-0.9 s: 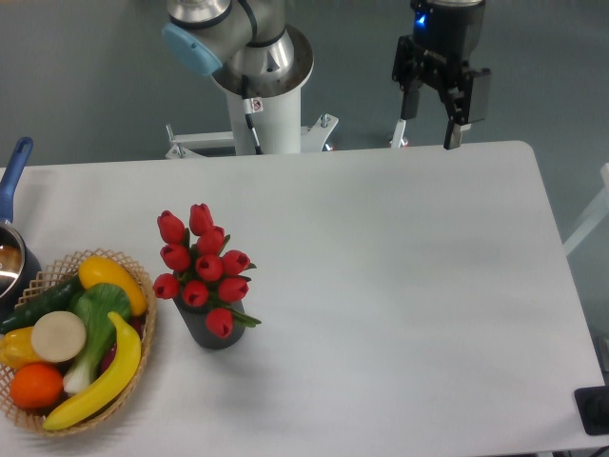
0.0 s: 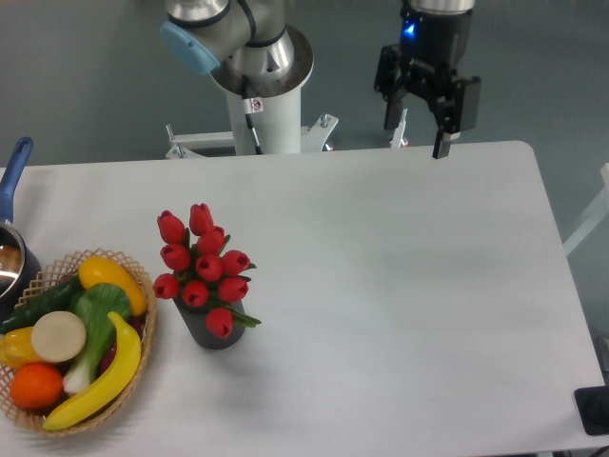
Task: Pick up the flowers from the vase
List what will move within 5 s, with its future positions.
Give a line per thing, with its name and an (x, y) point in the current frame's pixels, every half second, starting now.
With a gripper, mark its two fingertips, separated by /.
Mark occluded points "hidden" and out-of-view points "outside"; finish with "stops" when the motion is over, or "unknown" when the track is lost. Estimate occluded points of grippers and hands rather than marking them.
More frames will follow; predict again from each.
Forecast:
gripper: (440, 152)/(395, 126) (405, 178)/(352, 154) (381, 195)/(328, 173) (336, 215)/(285, 187) (311, 233)/(261, 199) (298, 243)/(250, 206) (272, 257)/(229, 218) (258, 265)/(218, 225) (243, 278)/(206, 236) (234, 283)/(198, 240) (229, 290)/(194, 246)

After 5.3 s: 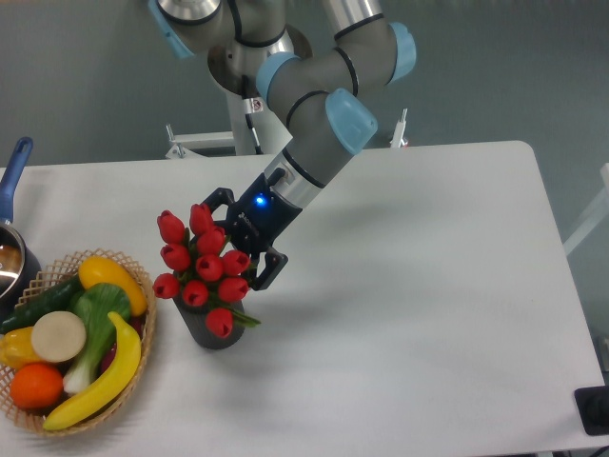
red tulip bouquet: (205, 272) (201, 274) (190, 274) (186, 272) (186, 271) (190, 264) (201, 245) (221, 225) (244, 209) (262, 196) (295, 182)
dark grey ribbed vase: (207, 308) (207, 308) (205, 309) (201, 305) (201, 302) (201, 301) stops
gripper: (226, 294)/(192, 250) (215, 302)/(182, 256) (203, 299)/(177, 262) (197, 296)/(178, 268) (196, 293)/(182, 272) (196, 289)/(180, 268) (204, 272)/(185, 249) (218, 259)/(196, 237) (239, 246)/(215, 224) (245, 235)/(219, 212) (273, 225)/(245, 202)

